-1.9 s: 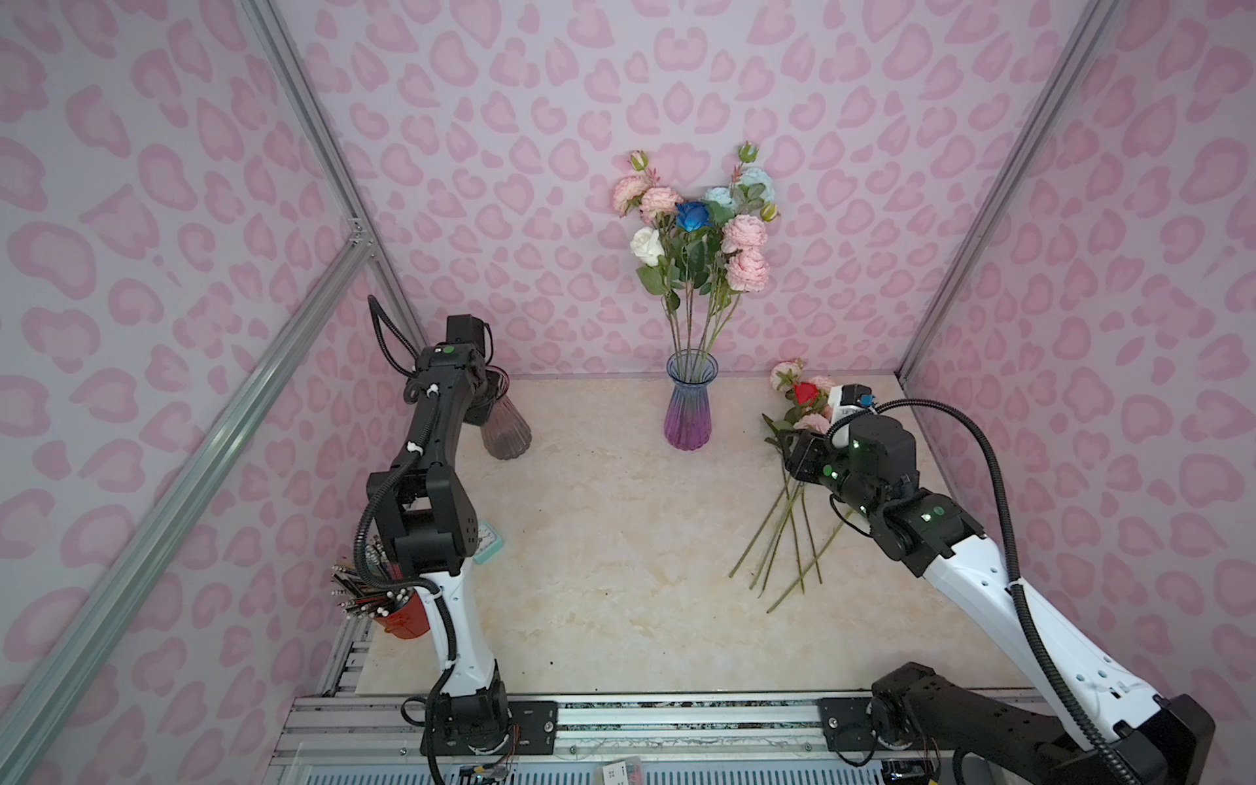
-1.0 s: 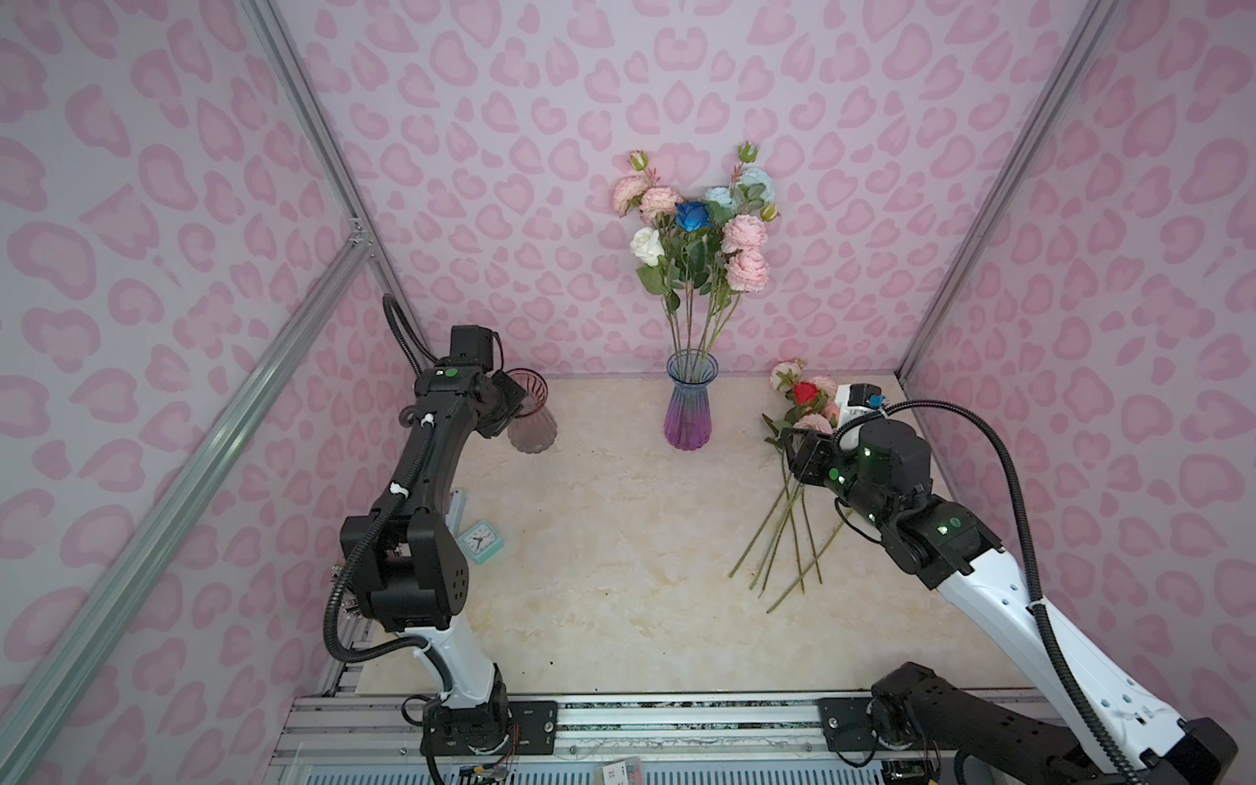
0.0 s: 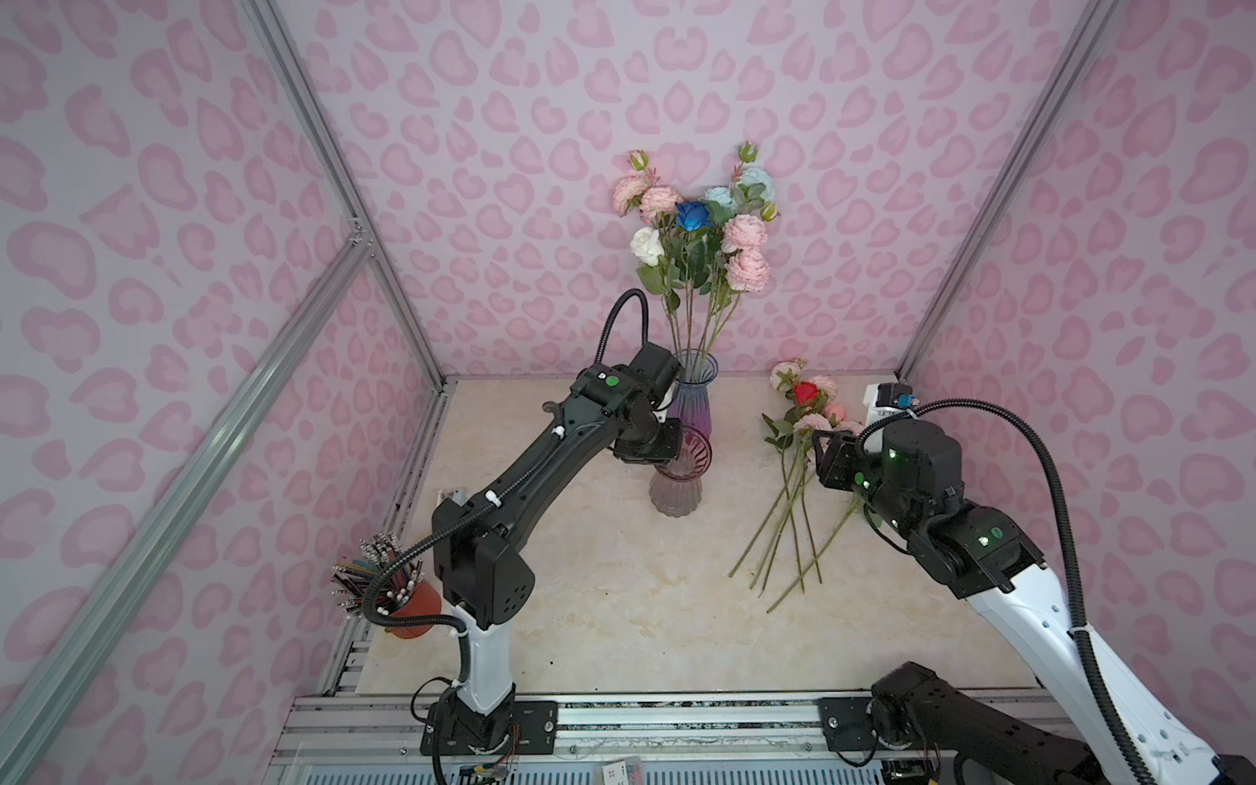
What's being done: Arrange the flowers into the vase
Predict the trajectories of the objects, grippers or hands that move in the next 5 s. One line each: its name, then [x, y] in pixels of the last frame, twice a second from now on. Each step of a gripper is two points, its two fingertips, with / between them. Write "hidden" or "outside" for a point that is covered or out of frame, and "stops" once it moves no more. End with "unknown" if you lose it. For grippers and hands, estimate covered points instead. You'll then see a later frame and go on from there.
smoky pink ribbed glass vase: [679, 469] [687, 485] stops
short pink peony stem: [797, 479] [797, 479] [797, 479] [797, 479] [797, 479] [797, 479] [798, 478] [798, 477] [801, 463] [803, 402] [775, 294]
robot's left gripper: [664, 459]/[670, 459] [674, 469]/[680, 469] [678, 473]/[688, 474] [670, 463]/[689, 464] [622, 414]/[655, 419] [589, 413]/[632, 419] [596, 431]/[635, 431] [590, 428]/[630, 428] [592, 430]/[632, 431] [608, 434]/[645, 438] [612, 435]/[649, 440]
robot's right gripper: [814, 434]/[836, 438] [809, 435]/[831, 439] [811, 437]/[834, 442] [810, 439]/[833, 444] [811, 447]/[834, 452] [792, 466]/[812, 472] [792, 467]/[799, 469] [792, 470]/[793, 470] [807, 450]/[808, 450] [797, 385]/[799, 385] [755, 298]/[757, 297]

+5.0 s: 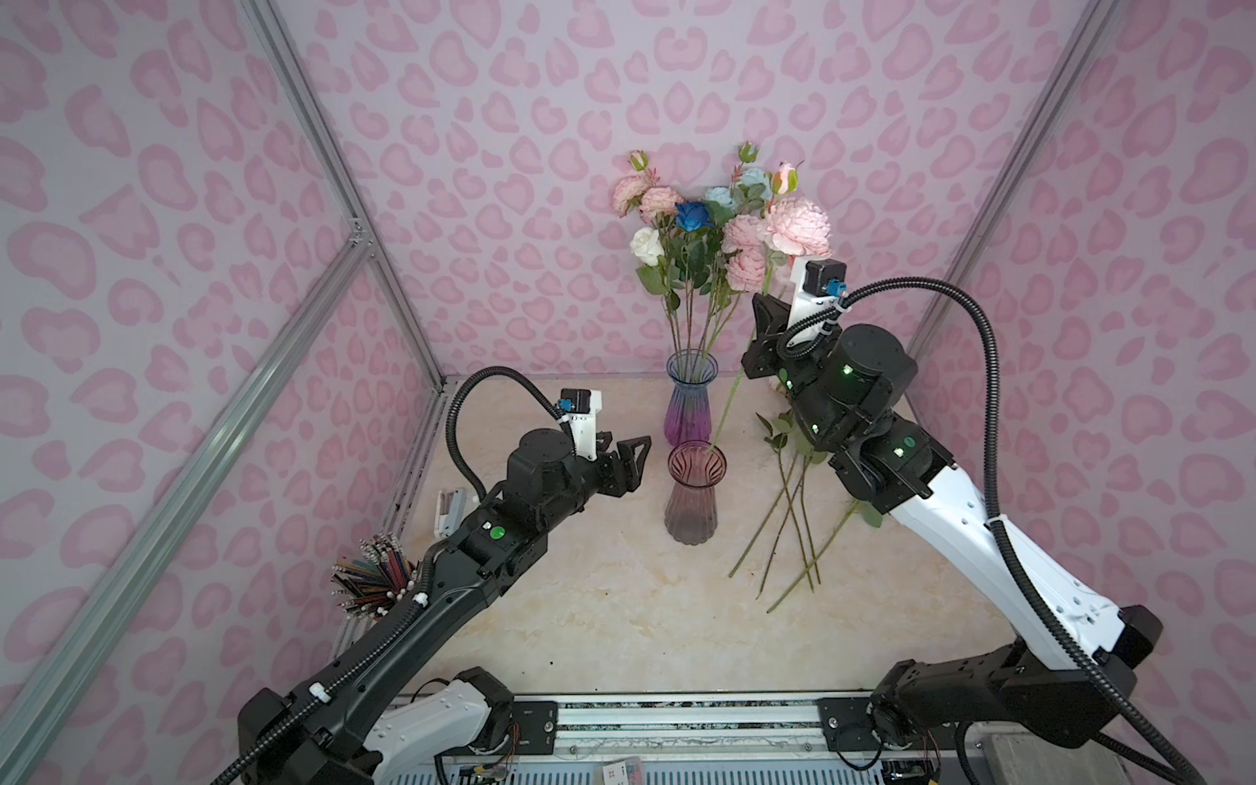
short pink peony stem: [775, 294] [706, 381] [687, 422] stops
leafy pink peony stem: [840, 508] [840, 508] [840, 508] [840, 508] [840, 508] [840, 508] [840, 508] [840, 508] [838, 507] [838, 479] [842, 433]
robot's right gripper: [755, 298]/[757, 297] [697, 365]/[699, 364] [677, 419]/[688, 414] [680, 428]/[695, 421] [741, 416]/[759, 410] [854, 433]/[872, 441] [813, 482]/[825, 490] [837, 510]/[853, 523] [833, 521]/[838, 526] [835, 518]/[837, 519] [837, 462]/[838, 463]

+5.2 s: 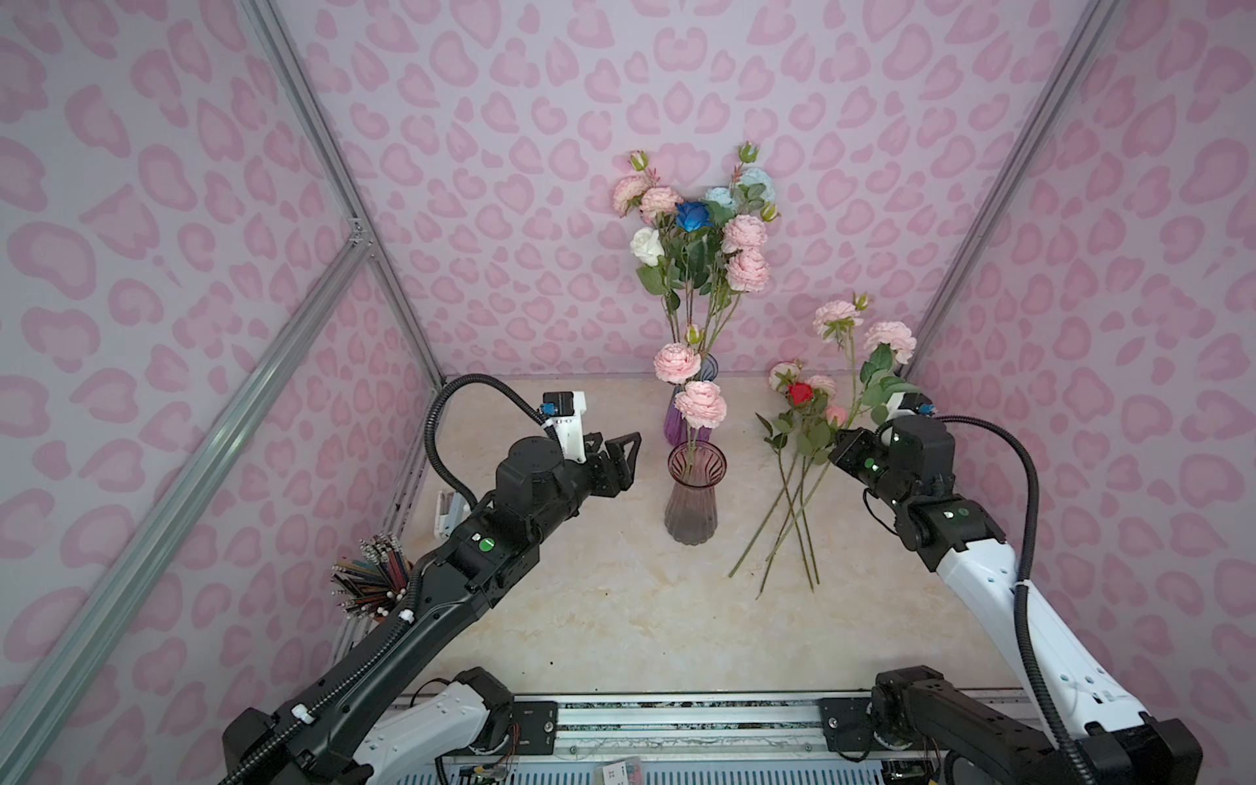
short pink peony stem: [691, 424] [691, 424] [691, 424] [692, 424] [695, 424] [716, 426] stops
leafy pink peony stem: [844, 414] [813, 331] [763, 280] [705, 346] [671, 400] [646, 408] stops
tall peach-pink peony stem: [785, 461] [785, 461] [785, 461] [785, 461] [785, 461] [785, 461] [785, 461] [785, 461] [785, 461] [785, 457] [793, 435]
robot's left gripper: [602, 435]/[639, 436] [575, 432]/[615, 428] [569, 431]/[608, 426] [571, 432]/[609, 426] [572, 432]/[610, 427] [573, 432]/[611, 427] [576, 433]/[614, 428] [637, 446]/[667, 453] [691, 476]/[713, 499] [680, 467]/[706, 488] [675, 463]/[702, 484]
robot's right gripper: [839, 433]/[840, 434] [822, 367]/[823, 368] [756, 339]/[758, 338] [710, 388]/[716, 387] [708, 416]/[718, 412] [718, 425]/[736, 418] [742, 424]/[763, 418] [839, 444]/[857, 450] [796, 460]/[810, 468] [787, 466]/[789, 468] [788, 443]/[789, 444]

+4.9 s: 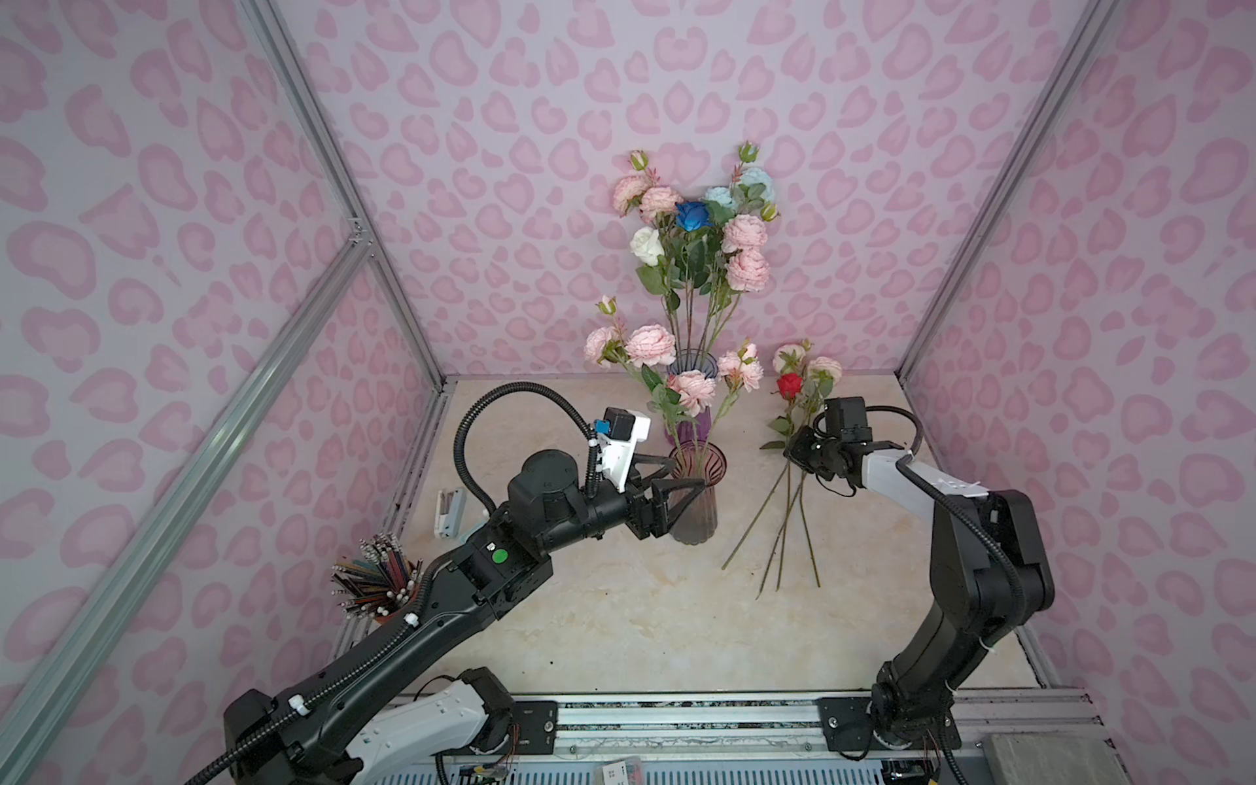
tall peach-pink peony stem: [785, 447] [825, 386] [865, 325] [836, 280] [761, 247] [695, 336] [699, 365] [712, 370] stops
robot's left gripper: [677, 463]/[703, 485] [667, 461]/[695, 483] [580, 437]/[627, 438] [539, 438]/[588, 426] [533, 438]/[582, 426] [534, 437]/[582, 426] [537, 438]/[586, 427] [539, 438]/[587, 427] [569, 439]/[613, 436] [664, 465]/[695, 481] [655, 461]/[688, 476]
robot's right gripper: [788, 450]/[789, 451] [802, 427]/[803, 427] [845, 409]/[846, 410] [812, 322]/[814, 322] [750, 327]/[751, 327] [712, 393]/[714, 393] [703, 421]/[714, 418] [705, 421]/[717, 418] [759, 416]/[775, 414] [799, 456]/[813, 461] [775, 465]/[789, 469]

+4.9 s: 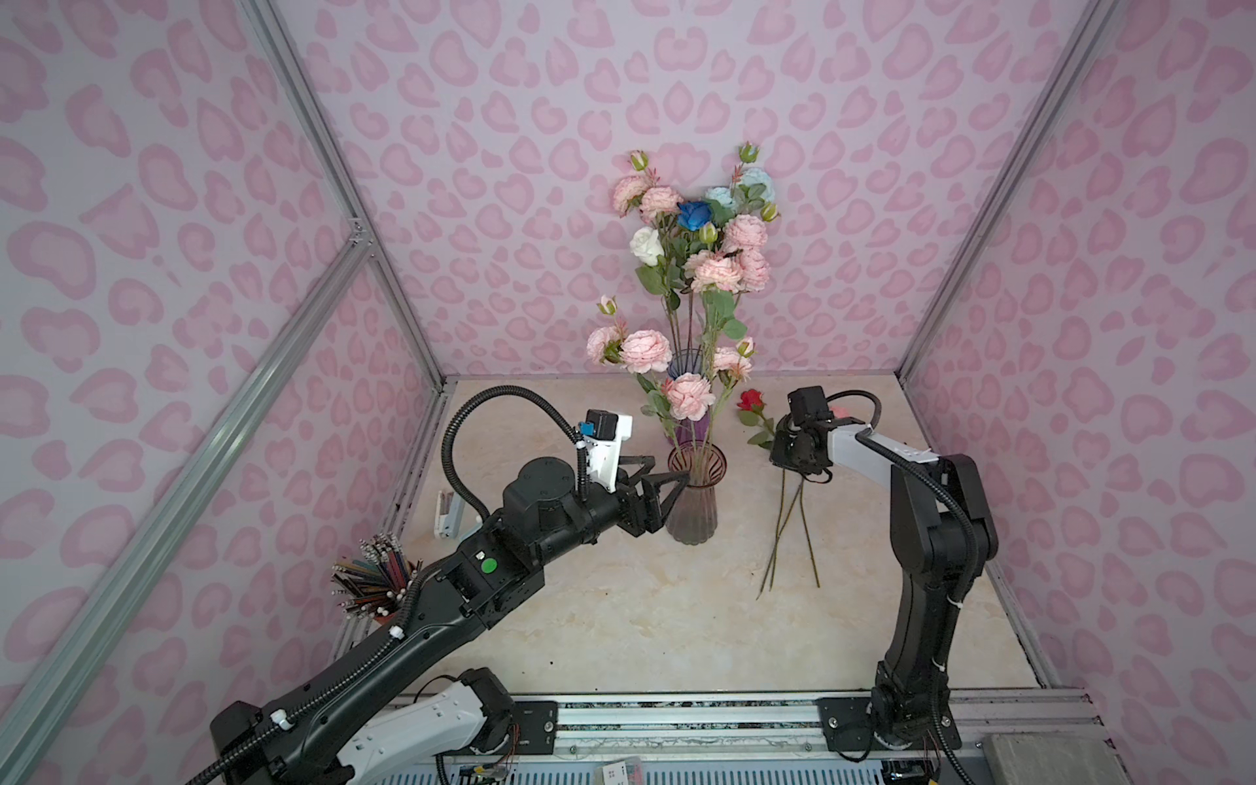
red rose: [769, 483] [768, 460] [779, 432] [802, 381] [779, 330] [725, 333] [699, 380] [673, 427] [657, 428] [646, 430] [646, 430]
robot's left gripper: [656, 461]/[689, 476] [654, 460]/[688, 475] [631, 450]/[668, 463] [545, 442]/[599, 433] [516, 452]/[567, 428] [517, 452]/[567, 428] [522, 452]/[571, 429] [524, 452]/[573, 429] [532, 452]/[580, 431] [550, 450]/[598, 434] [565, 451]/[611, 439]
robot's right gripper: [775, 458]/[789, 462] [778, 467]/[779, 468] [783, 421]/[784, 422] [810, 387]/[812, 387] [782, 329]/[783, 329] [730, 339]/[732, 339] [695, 386]/[710, 383] [701, 399]/[717, 395] [747, 416]/[765, 414] [834, 437]/[850, 442] [838, 452]/[851, 458]

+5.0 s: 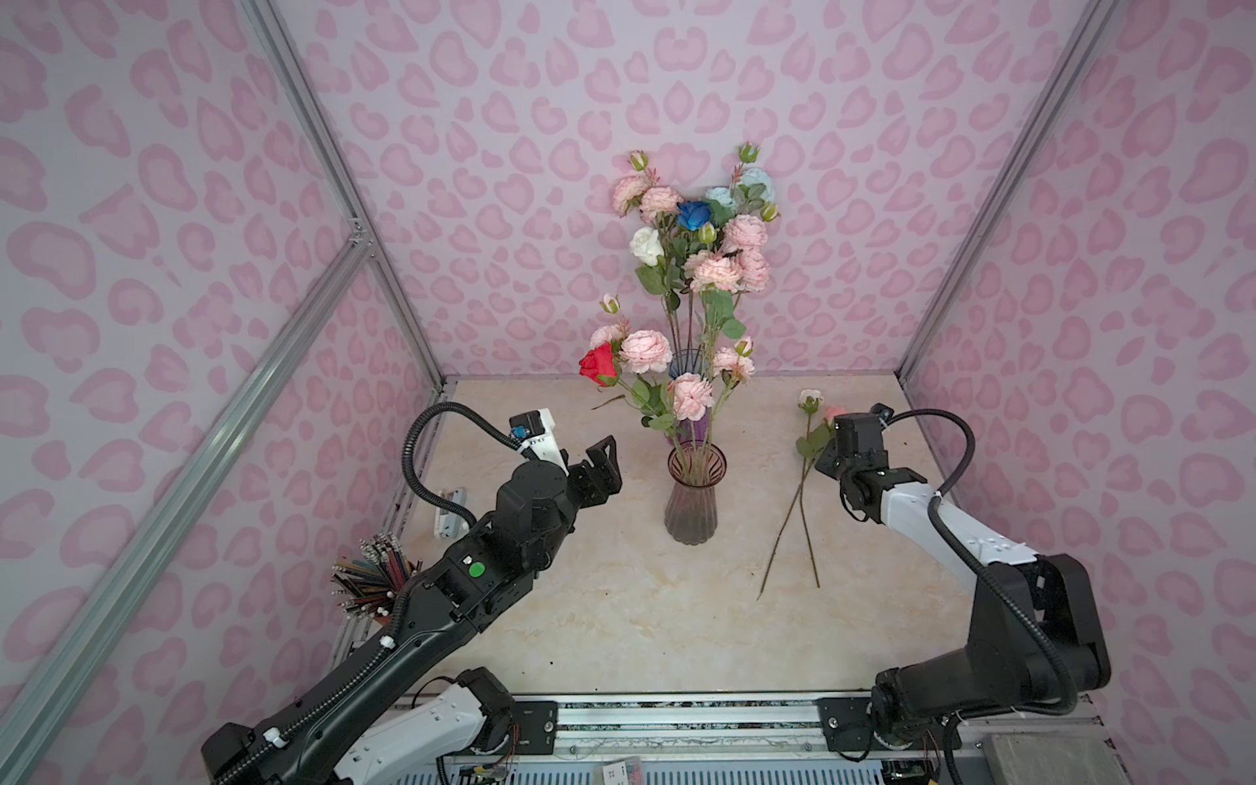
pink rose: [807, 495] [807, 495] [806, 495] [805, 495] [807, 487] [814, 457] [814, 385] [789, 320] [747, 316] [723, 362] [715, 395]
robot's left gripper: [568, 451]/[613, 440] [594, 456]/[635, 447] [594, 456]/[636, 448] [594, 456]/[635, 447] [593, 455]/[634, 447] [588, 453]/[629, 445] [566, 449]/[611, 437] [522, 459]/[565, 434] [523, 459]/[567, 434] stops
robot's right gripper: [837, 452]/[850, 458] [811, 470]/[822, 476] [808, 472]/[817, 476] [804, 469]/[808, 472] [808, 466]/[809, 466] [815, 430]/[816, 431] [808, 363]/[810, 364] [776, 305]/[777, 305] [737, 302]/[738, 302] [701, 376]/[713, 373] [714, 406]/[730, 402]

